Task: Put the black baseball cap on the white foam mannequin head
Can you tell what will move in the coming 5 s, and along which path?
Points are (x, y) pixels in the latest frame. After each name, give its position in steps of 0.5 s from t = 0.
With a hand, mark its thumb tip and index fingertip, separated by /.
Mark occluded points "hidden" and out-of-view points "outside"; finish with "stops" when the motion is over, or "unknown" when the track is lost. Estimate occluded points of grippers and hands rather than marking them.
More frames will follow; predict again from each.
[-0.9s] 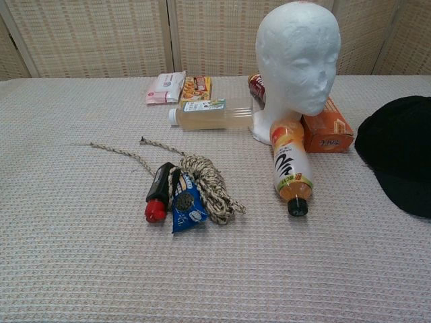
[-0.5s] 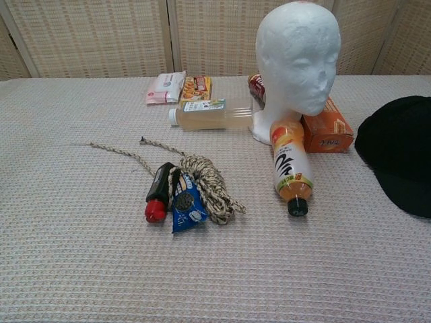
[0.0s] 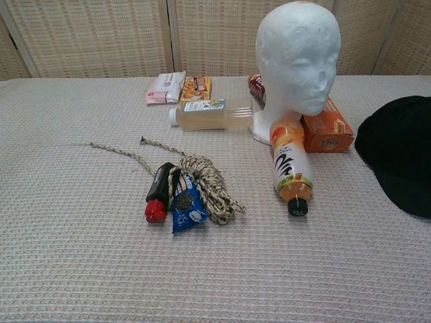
black baseball cap: (409, 153) (409, 153) (409, 153) (409, 153) (409, 152) (408, 150) (408, 142) (409, 129) (412, 106) (409, 67) (383, 26)

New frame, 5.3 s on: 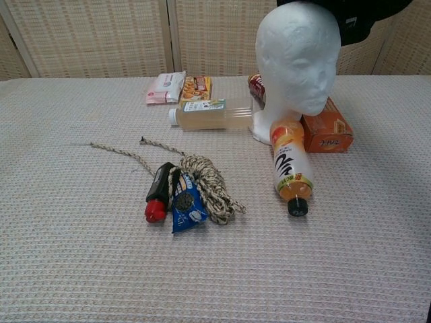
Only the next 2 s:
black baseball cap: (352, 7) (314, 22) (313, 33) (312, 37) (310, 36)
black robot hand: outside (341, 49)/(350, 28) (365, 55)/(395, 39) outside outside

